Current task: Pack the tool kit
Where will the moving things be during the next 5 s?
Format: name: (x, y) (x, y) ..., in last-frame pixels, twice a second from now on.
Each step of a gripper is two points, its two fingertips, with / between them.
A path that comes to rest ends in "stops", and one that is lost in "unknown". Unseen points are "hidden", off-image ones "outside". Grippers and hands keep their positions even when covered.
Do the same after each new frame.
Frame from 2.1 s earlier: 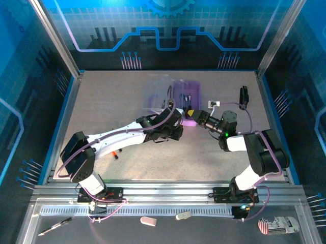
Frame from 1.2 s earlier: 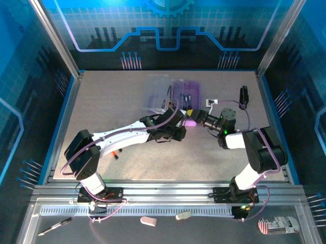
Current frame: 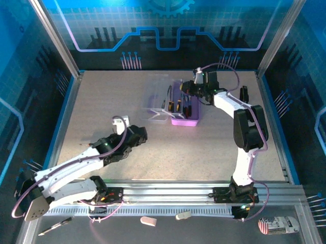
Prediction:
yellow and black screwdriver: (180, 98) (179, 100) (175, 101) stops
small orange and black screwdriver: hidden hidden hidden (117, 140) (118, 140) (119, 139) (121, 139) (122, 137) (122, 133) (130, 117) (151, 92)
robot's left gripper: (122, 134)/(141, 130) (118, 137)/(136, 132) (118, 138)/(136, 132) (112, 139)/(122, 132) (113, 135)/(122, 131) (113, 140)/(122, 136) (117, 140)/(122, 138) (121, 139)/(124, 138) (122, 138)/(123, 137) (125, 114)/(127, 113) (154, 89)/(156, 89)
robot's right gripper: (181, 87)/(181, 87) (180, 91)/(181, 92) (182, 90)/(184, 91) (186, 125)/(190, 125) (192, 126)/(201, 125) (189, 128)/(199, 127) (188, 128)/(198, 127) (188, 129)/(196, 128) (188, 128)/(197, 127) (188, 128)/(197, 127) (183, 129)/(196, 127)

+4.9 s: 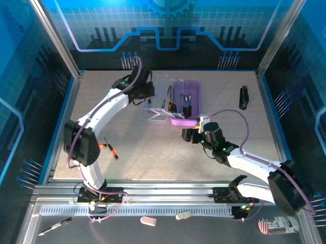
small orange and black screwdriver: (148, 92) (160, 91) (163, 93) (164, 96) (159, 96) stops
robot's left gripper: (148, 91)/(149, 91) (160, 91)/(162, 91) (162, 94)/(164, 94) (163, 95)/(166, 95) (161, 95)/(167, 95) (146, 92)/(157, 91) (113, 128)/(122, 124) (108, 152)/(115, 148) (108, 150)/(114, 146) (110, 151)/(115, 147) (112, 149)/(116, 145)
robot's right gripper: (184, 129)/(195, 127) (183, 128)/(198, 126) (184, 127)/(199, 126) (184, 127)/(200, 125) (184, 127)/(200, 125) (183, 128)/(199, 127) (167, 137)/(181, 131) (164, 139)/(178, 131) (165, 138)/(179, 130) stops

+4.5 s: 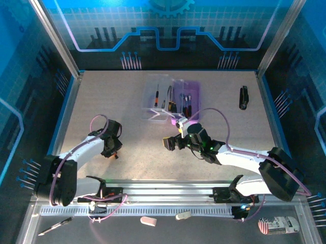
small orange and black screwdriver: (111, 148) (112, 148) (113, 147) (120, 129) (141, 103) (155, 96) (161, 95) stops
robot's left gripper: (110, 151)/(115, 147) (112, 149)/(116, 145) (113, 148)/(115, 147) (120, 131)/(121, 131) (141, 103)/(143, 102) (160, 91)/(162, 91) (160, 96)/(162, 96) (160, 96)/(162, 96) (158, 96)/(162, 96) (157, 96)/(162, 96) (122, 97)/(135, 93)
robot's right gripper: (165, 138)/(179, 130) (166, 136)/(180, 129) (166, 136)/(180, 128) (168, 135)/(183, 128) (179, 129)/(194, 126) (181, 127)/(196, 126) (181, 127)/(196, 126) stops

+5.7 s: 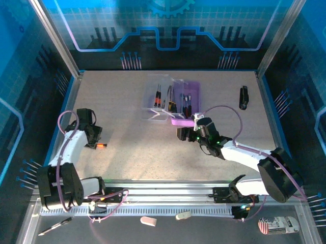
small orange and black screwdriver: (94, 145) (94, 145) (93, 147) (95, 144) (97, 140) (99, 136) (99, 136) (97, 138) (100, 133) (125, 94) (154, 83)
robot's left gripper: (94, 144)/(97, 133) (93, 149)/(95, 141) (94, 150)/(95, 145) (96, 146)/(97, 142) (98, 136)/(100, 133) (99, 137)/(102, 129) (100, 141)/(103, 134) (100, 141)/(100, 139) (103, 134)/(103, 133) (126, 95)/(128, 94) (154, 87)/(156, 86)

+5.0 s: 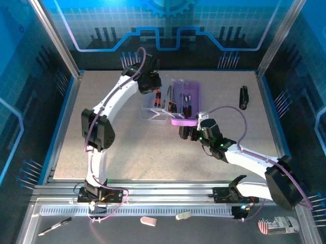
purple toolbox with clear lid: (172, 100) (172, 100) (172, 100) (172, 100) (172, 100) (172, 100) (172, 100) (172, 101) (164, 104) (163, 106) (163, 108)
yellow and black screwdriver: (174, 101) (174, 101) (174, 101) (174, 101) (174, 101) (174, 101) (175, 101) (175, 102) (169, 105) (168, 108) (168, 110)
small orange and black screwdriver: (157, 96) (157, 96) (157, 96) (157, 96) (157, 96) (157, 96) (157, 95) (157, 97) (152, 99) (156, 101) (161, 104)
small orange and black screwdriver: (159, 97) (159, 97) (159, 97) (159, 97) (159, 97) (159, 97) (160, 96) (160, 98) (155, 100) (159, 102) (164, 105)
small orange and black screwdriver: (154, 83) (163, 94) (163, 96) (164, 97) (164, 97) (164, 97) (165, 97) (164, 98) (160, 100) (164, 101) (168, 104)
robot's left gripper: (154, 86)/(156, 86) (161, 96)/(163, 96) (160, 97)/(165, 96) (152, 95)/(161, 95) (126, 120)/(133, 114) (135, 116)/(140, 112) (141, 111)/(141, 111) (140, 113)/(140, 113) (131, 115)/(132, 114) (130, 111)/(130, 111) (137, 108)/(138, 108)
robot's right gripper: (182, 127)/(197, 126) (182, 127)/(197, 126) (182, 127)/(198, 126) (184, 126)/(200, 125) (198, 119)/(208, 121) (198, 113)/(203, 114) (199, 114)/(204, 115) (201, 113)/(207, 116) (206, 115)/(211, 118) (191, 120)/(197, 122) (185, 124)/(190, 125)

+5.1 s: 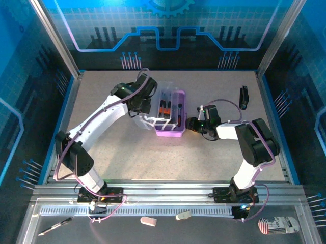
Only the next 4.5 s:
purple toolbox with clear lid: (163, 109) (166, 111) (170, 111) stops
small orange and black screwdriver: (169, 105) (177, 107) hidden hidden hidden hidden hidden hidden hidden hidden
robot's left gripper: (140, 107)/(142, 107) (169, 112)/(174, 113) (170, 111)/(177, 112) (150, 100)/(169, 101) (154, 105)/(170, 106) (154, 107)/(170, 106) (155, 107)/(171, 106) (156, 108)/(172, 106) (156, 106)/(172, 105) (158, 110)/(173, 109)
robot's right gripper: (185, 124)/(190, 125) (185, 123)/(190, 125) (186, 123)/(192, 125) (188, 121)/(194, 123) (189, 120)/(197, 123) stops

